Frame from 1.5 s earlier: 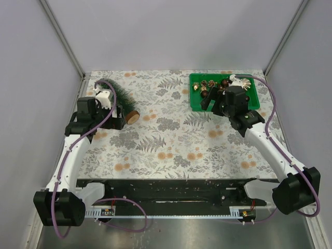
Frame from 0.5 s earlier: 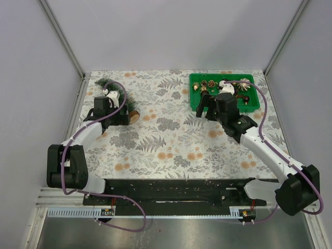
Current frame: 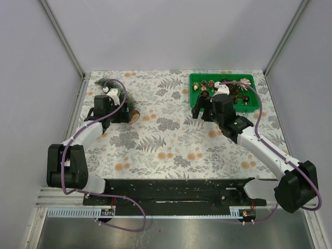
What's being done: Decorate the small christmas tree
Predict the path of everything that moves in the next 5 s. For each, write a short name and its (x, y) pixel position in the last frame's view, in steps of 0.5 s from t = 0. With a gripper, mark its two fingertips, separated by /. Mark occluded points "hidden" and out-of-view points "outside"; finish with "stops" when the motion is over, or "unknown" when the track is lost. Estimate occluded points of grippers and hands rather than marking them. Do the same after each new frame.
small green Christmas tree with wooden base: (119, 99) (119, 99) (119, 99) (119, 98) (118, 97) (118, 96) (119, 97) (119, 104) (119, 108) stops
robot's left gripper: (118, 116)/(132, 116) (119, 114)/(127, 113) (121, 110)/(121, 110) (128, 113)/(128, 113) (125, 114)/(139, 115) (132, 108)/(147, 110) (142, 109)/(149, 110) (166, 121)/(166, 121) (135, 98)/(153, 103) (124, 109)/(141, 112) (118, 104)/(135, 107)
robot's right gripper: (193, 110)/(209, 112) (191, 111)/(206, 112) (188, 111)/(203, 112) (189, 112)/(203, 113) (188, 114)/(203, 114) (187, 114)/(202, 114) (186, 114)/(200, 114) (190, 114)/(203, 114) (188, 110)/(203, 110) (186, 109)/(200, 109) (185, 109)/(199, 109)

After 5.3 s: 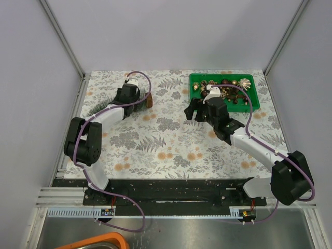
small green Christmas tree with wooden base: (121, 106) (122, 105) (144, 127) (146, 122) (147, 121) (148, 121) (148, 121) (148, 121) (148, 121) (148, 121) (152, 117)
robot's left gripper: (120, 103)/(130, 105) (129, 105)/(129, 105) (151, 120)/(151, 120) (153, 125)/(161, 133) (149, 99)/(158, 115) (136, 95)/(145, 111) (125, 95)/(135, 110) (120, 102)/(130, 118) (118, 110)/(129, 126) (118, 113)/(131, 126) (118, 113)/(132, 124)
robot's right gripper: (185, 111)/(199, 110) (185, 111)/(198, 110) (186, 110)/(199, 109) (185, 108)/(200, 107) (183, 105)/(198, 104) (182, 104)/(199, 102) (182, 106)/(198, 104) (170, 100)/(185, 97) (151, 106)/(165, 100) (150, 121)/(159, 114) (159, 116)/(159, 116)

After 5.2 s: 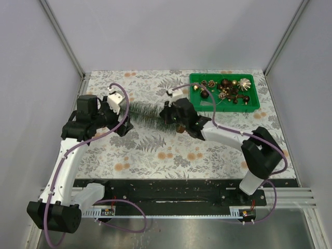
small green Christmas tree with wooden base: (153, 116) (159, 119) (160, 127) (160, 129) (160, 129) (160, 124) (159, 112) (162, 110) (169, 118) stops
robot's left gripper: (119, 115)/(133, 126) (123, 119)/(136, 128) (126, 119)/(139, 127) (122, 116)/(136, 124) (117, 116)/(133, 123) stops
robot's right gripper: (161, 114)/(161, 114) (168, 119)/(168, 119) (169, 124)/(174, 125) (159, 107)/(176, 103) (147, 122)/(160, 114) (150, 123)/(151, 122) (158, 109)/(158, 109) (164, 108)/(164, 108) (170, 119)/(171, 118) (171, 127)/(180, 122) (178, 128)/(194, 120)

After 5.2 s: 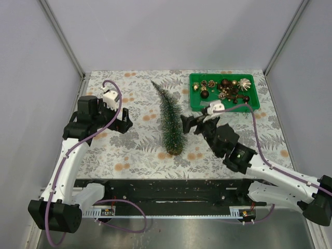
thin wire string lights with clear battery box: (209, 102) (209, 102) (209, 102) (209, 102) hidden hidden hidden (198, 87) (230, 92) (221, 110) (219, 109)
robot's left gripper: (117, 117)/(132, 123) (118, 118)/(133, 124) (119, 118)/(134, 126) (120, 119)/(135, 126) (120, 119)/(135, 126) (121, 119)/(135, 126) (121, 114)/(135, 123) (124, 100)/(136, 113) (134, 92)/(140, 111) (159, 103)/(161, 123) (192, 111)/(193, 133)
robot's right gripper: (182, 115)/(201, 109) (213, 75)/(229, 79) (215, 88)/(227, 91) (216, 83)/(228, 85) (221, 81)/(223, 81) (225, 69)/(225, 69) (226, 20)/(226, 20) (220, 34)/(220, 34) (232, 55)/(232, 55) (232, 79)/(232, 79) (223, 81)/(223, 81)

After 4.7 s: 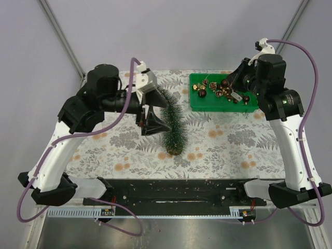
thin wire string lights with clear battery box: (236, 95) (204, 121) (202, 127) (210, 115) (201, 124) (207, 123) (196, 130) (179, 143) (177, 145) stops
robot's left gripper: (169, 106)/(172, 128) (204, 106)/(208, 126) (217, 89)/(224, 109) (219, 92)/(225, 109) (219, 105)/(219, 105) (217, 112)/(217, 112) (207, 116)/(207, 116) (197, 121)/(197, 121) (196, 124)/(196, 124) (196, 124)/(196, 124) (191, 124)/(191, 124)
robot's right gripper: (228, 77)/(228, 77) (222, 82)/(222, 82) (220, 84)/(220, 84) (212, 81)/(212, 81) (211, 82)/(211, 82) (213, 77)/(222, 80) (217, 92)/(232, 92) (206, 116)/(218, 114) (191, 123)/(202, 118) (189, 115)/(200, 111) (190, 109)/(190, 109)

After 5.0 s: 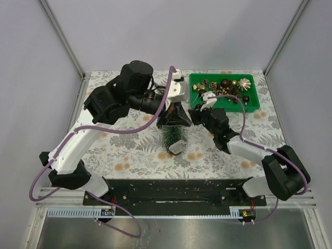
thin wire string lights with clear battery box: (177, 146) (161, 147) (144, 149) (134, 132) (139, 145) (141, 150) (141, 150) (141, 150) hidden hidden hidden
robot's left gripper: (192, 124)/(192, 124) (168, 122)/(168, 122) (149, 129)/(149, 129) (136, 112)/(136, 112) (141, 135)/(141, 135) (139, 131)/(148, 140) (138, 128)/(147, 141) (156, 140)/(158, 158) (176, 150)/(174, 171) (187, 153)/(189, 176) (185, 150)/(191, 169)
robot's right gripper: (189, 110)/(190, 110) (200, 77)/(200, 77) (203, 64)/(203, 64) (198, 55)/(198, 55) (198, 69)/(198, 69) (220, 90)/(220, 90) (228, 101)/(228, 101) (223, 131)/(223, 131) (210, 161)/(210, 161) (201, 152)/(201, 152) (187, 147)/(187, 147)

